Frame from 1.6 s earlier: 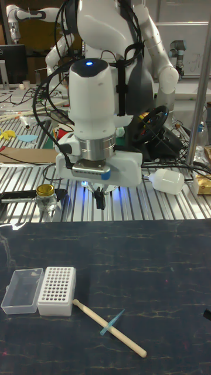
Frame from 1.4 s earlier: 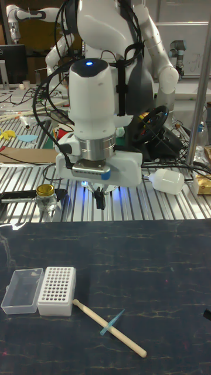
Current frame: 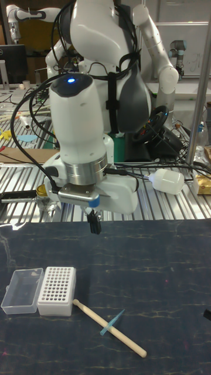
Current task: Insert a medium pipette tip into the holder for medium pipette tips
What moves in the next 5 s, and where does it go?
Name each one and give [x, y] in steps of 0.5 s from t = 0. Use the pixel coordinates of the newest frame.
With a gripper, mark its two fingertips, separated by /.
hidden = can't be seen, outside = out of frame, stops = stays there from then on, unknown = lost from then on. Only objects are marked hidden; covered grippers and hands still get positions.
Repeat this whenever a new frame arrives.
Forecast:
robot gripper with black fingers: [94, 233]/[98, 234] [94, 233]/[99, 234] [95, 233]/[99, 234] [96, 234]/[100, 235] [97, 237]/[102, 239] [99, 241]/[103, 242] [100, 249]/[104, 251] [99, 264]/[104, 267] [97, 277]/[102, 280] [95, 289]/[99, 292] [93, 299]/[97, 302]

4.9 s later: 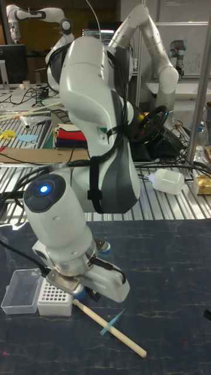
robot gripper with black fingers: [93, 299]/[97, 302] [93, 301]/[98, 304] [94, 303]/[98, 306] [94, 305]/[98, 308] [95, 307]/[99, 310] [96, 308]/[100, 311] [97, 312]/[101, 315] [99, 318]/[103, 321] [101, 325]/[105, 328] [102, 327]/[106, 330] [102, 328]/[106, 331]

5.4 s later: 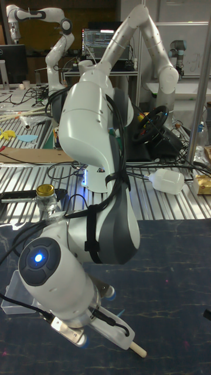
blue translucent pipette tip: hidden hidden hidden hidden hidden hidden hidden hidden hidden [111, 325] [107, 319]
blue translucent pipette tip: [116, 318] [116, 318] [116, 318] [116, 318] [116, 318] [117, 318] [117, 318] [117, 318] [117, 318] [117, 318] [114, 312]
robot gripper with black fingers: [102, 329]/[106, 331] [97, 325]/[111, 335] [92, 321]/[116, 339] [93, 322]/[115, 338] [94, 323]/[114, 338] [96, 325]/[112, 337] [97, 326]/[111, 336] [99, 327]/[110, 335] [100, 329]/[108, 335] [102, 330]/[107, 334] [98, 325]/[104, 328]

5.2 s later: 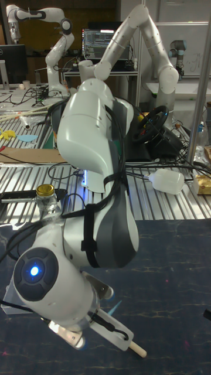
blue translucent pipette tip: [106, 317] hidden hidden hidden [81, 295] [77, 293] [72, 292] [67, 293] [64, 293] [62, 292] [62, 292]
blue translucent pipette tip: [113, 310] hidden hidden hidden hidden hidden [78, 286] [72, 286] [82, 291] [96, 296] [100, 298]
robot gripper with black fingers: [97, 322]/[103, 326] [92, 317]/[98, 320] [87, 311]/[93, 314] [82, 305]/[88, 309] [74, 302]/[80, 305] [69, 300]/[75, 302] [64, 299]/[70, 301] [60, 300]/[66, 302] [58, 299]/[65, 301] [57, 298]/[64, 300] [57, 297]/[64, 299]

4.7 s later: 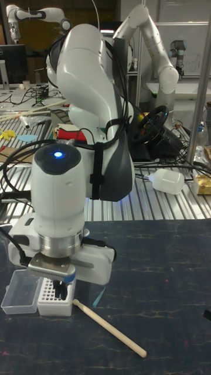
blue translucent pipette tip: [62, 292] [63, 291] [63, 290] [63, 289] [62, 286] [60, 284] [58, 280] [53, 272] [53, 270] [53, 269] [53, 272]
robot gripper with black fingers: [57, 298]/[64, 300] [58, 297]/[64, 299] [58, 296]/[65, 298] [58, 294]/[65, 296] [57, 292]/[63, 294] [55, 289]/[62, 291] [53, 285]/[60, 287] [48, 275]/[55, 277] [48, 272]/[54, 274] [49, 271]/[55, 272] [49, 273]/[56, 275]

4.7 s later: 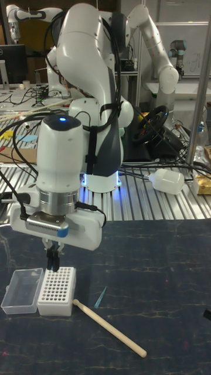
blue translucent pipette tip: [53, 269] [53, 274] [53, 279] [53, 285] [53, 285] [53, 286] [54, 287] [54, 287] [55, 288] stops
robot gripper with black fingers: [49, 270]/[56, 272] [49, 275]/[55, 277] [49, 280]/[55, 282] [48, 285]/[55, 287] [49, 285]/[55, 287] [49, 286]/[55, 288] [49, 286]/[55, 288] [47, 285]/[58, 289] [46, 285]/[60, 289] [44, 284]/[63, 290] [42, 283]/[66, 291]

